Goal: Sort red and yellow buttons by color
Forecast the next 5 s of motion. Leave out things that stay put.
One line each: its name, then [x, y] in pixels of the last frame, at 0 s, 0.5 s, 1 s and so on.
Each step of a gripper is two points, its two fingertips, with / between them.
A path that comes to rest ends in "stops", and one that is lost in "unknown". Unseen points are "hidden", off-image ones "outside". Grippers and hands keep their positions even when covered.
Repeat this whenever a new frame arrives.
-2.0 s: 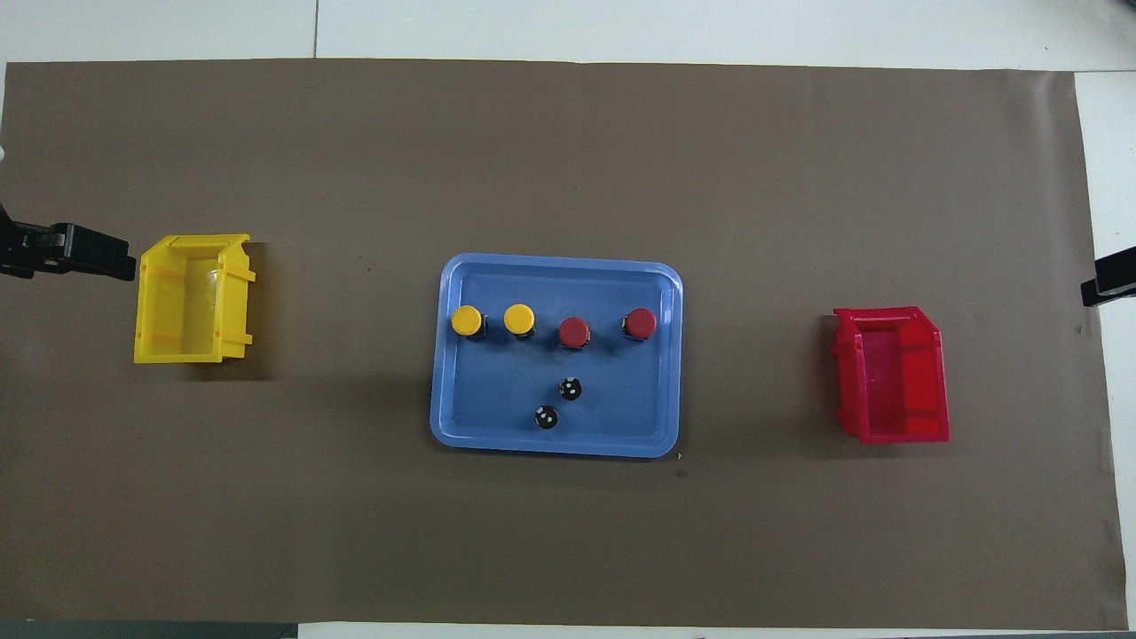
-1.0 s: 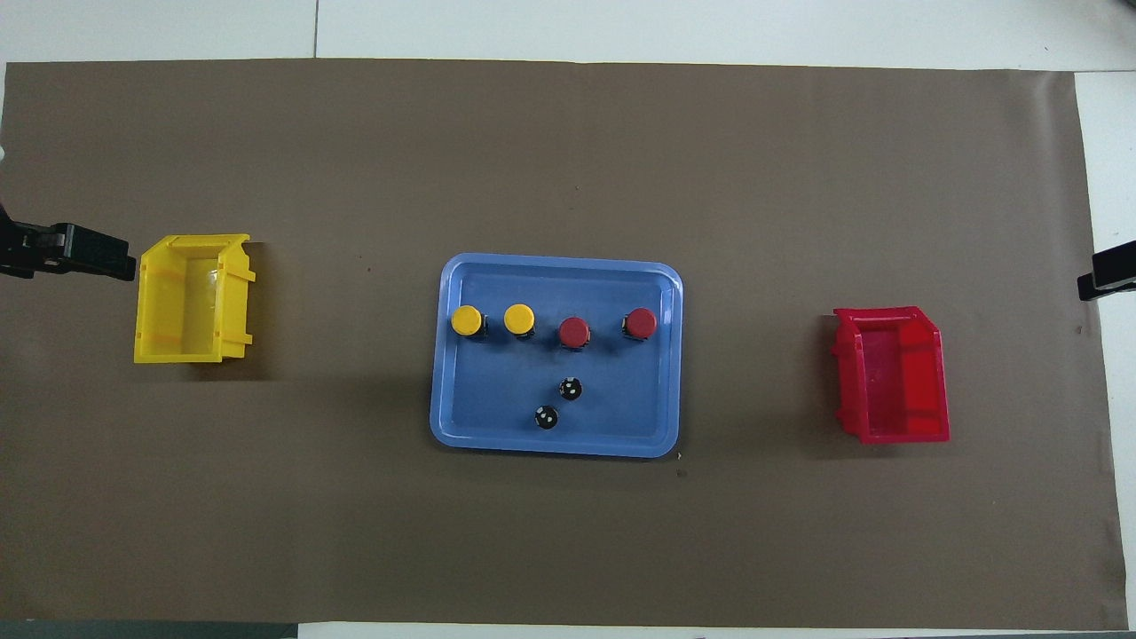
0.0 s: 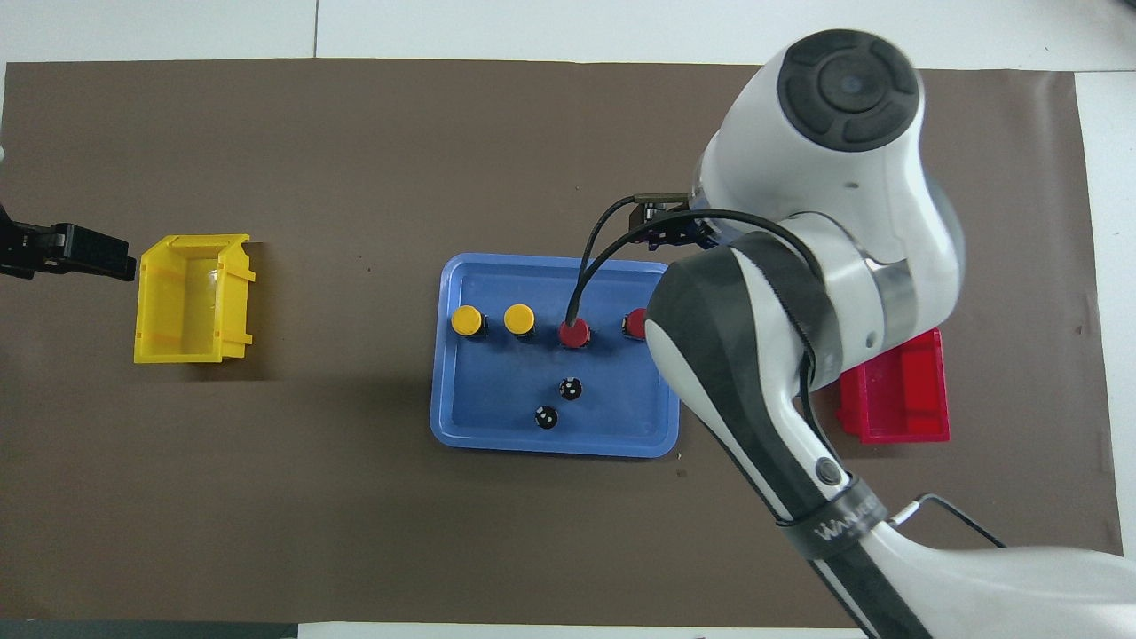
red push button: [639, 323] [639, 323] [639, 323] [639, 323] [639, 323] hidden [797, 304] [877, 365] [893, 387] [893, 400] [893, 405]
yellow push button: [467, 321] [467, 321] [467, 321] [467, 321] [467, 321] [467, 321] [467, 321] [467, 321] [467, 321] [466, 325] [327, 297]
robot's left gripper: [124, 268]/[29, 267] [124, 268]/[29, 267] [124, 268]/[29, 267] [124, 268]/[29, 267] [124, 268]/[29, 267] [129, 269]/[35, 268] [371, 266]/[294, 275] [476, 287]/[416, 293] [488, 309]/[435, 314] [483, 315]/[455, 319] [349, 279]/[316, 288]
robot's right gripper: [734, 244]/[654, 241] [692, 288]/[626, 286] [669, 302]/[610, 301] [668, 311]/[615, 310] [661, 318]/[617, 318] [661, 310]/[632, 310] [881, 294]/[848, 298] [924, 365]/[895, 369] [919, 375]/[890, 380] [910, 391]/[882, 396] [906, 397]/[876, 402]

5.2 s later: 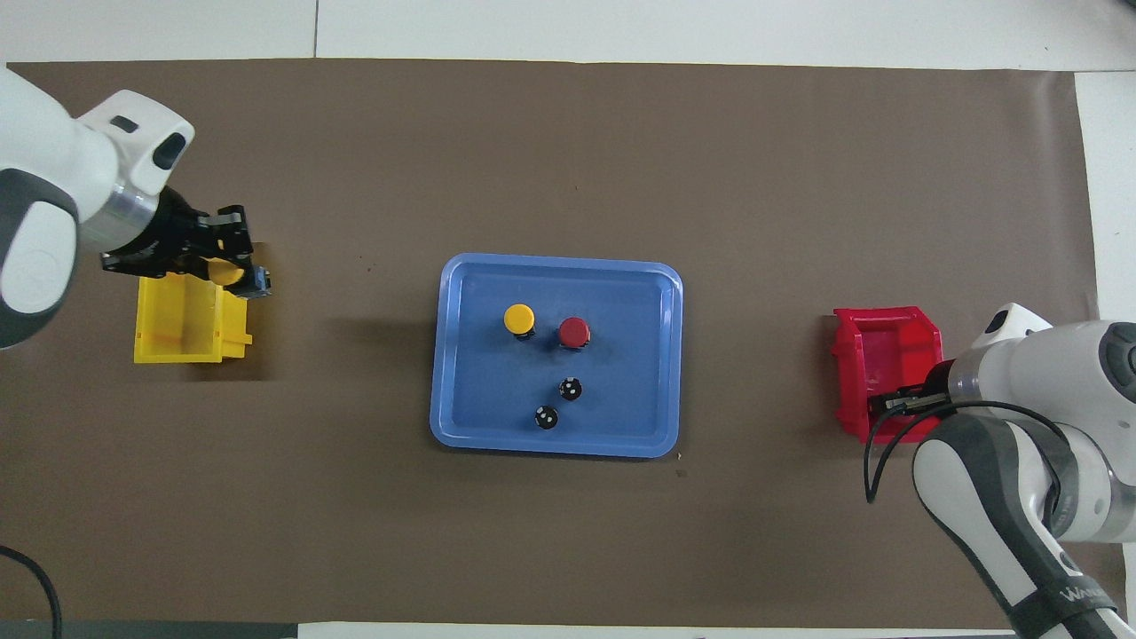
red push button: [573, 332] [573, 332] [573, 332] [573, 332] [573, 332] hidden hidden [634, 289] [751, 298] [885, 318] [892, 338]
yellow push button: [236, 277] [163, 287] [176, 312] [180, 324] [183, 327] [183, 327] [183, 327] [183, 327] hidden hidden [183, 327]
robot's left gripper: [210, 254]/[176, 264] [160, 273]/[128, 278] [181, 306]/[152, 308] [185, 316]/[156, 318] [189, 316]/[160, 318] [160, 285]/[88, 289] [90, 264]/outside [94, 267]/[2, 264] [319, 260]/[241, 267] [511, 296]/[442, 302] [546, 312]/[482, 317]
robot's right gripper: [915, 395]/[878, 402] [944, 368]/[903, 375] [769, 279]/[720, 277] [620, 287]/[565, 282] [606, 308]/[555, 305] [599, 319]/[549, 316] [595, 331]/[551, 330] [592, 319]/[563, 318] [805, 284]/[771, 285] [899, 324]/[868, 327] [919, 330]/[888, 334]

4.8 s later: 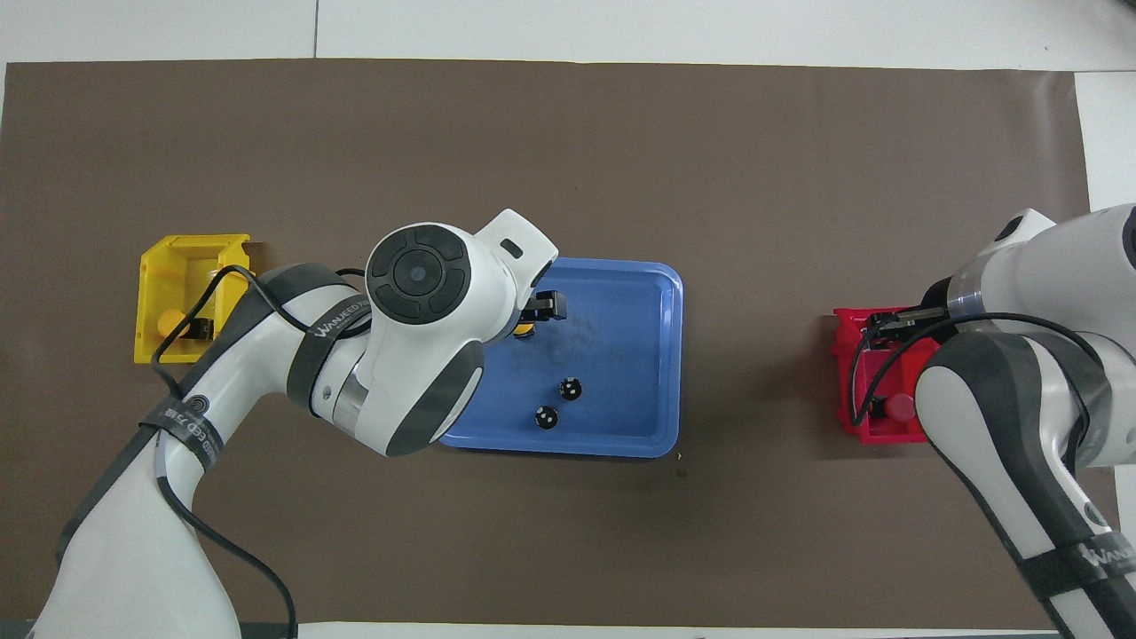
red push button: [886, 332] [899, 345] [894, 354] stops
yellow push button: [518, 319] [518, 319] [523, 318] [412, 266] [243, 231] [173, 240] [182, 255] stops
robot's left gripper: [540, 309]/[472, 314] [543, 311]/[488, 316] [531, 309]/[503, 313] [437, 253]/[405, 262] [192, 212]/[160, 219] [174, 226]/[142, 231] [182, 242]/[152, 246] [190, 252]/[160, 256] [188, 252]/[146, 257] [157, 229]/[82, 238] [139, 228]/[50, 231]
robot's right gripper: [907, 329]/[876, 333] [924, 336]/[894, 340] [911, 346]/[882, 349] [905, 352]/[872, 357] [919, 353]/[869, 360] [974, 332]/[915, 340] [1069, 319]/[981, 331] [1101, 315]/[1006, 323] [1117, 299]/[1022, 302] [1115, 301]/[1020, 304] [1105, 300]/[1011, 305]

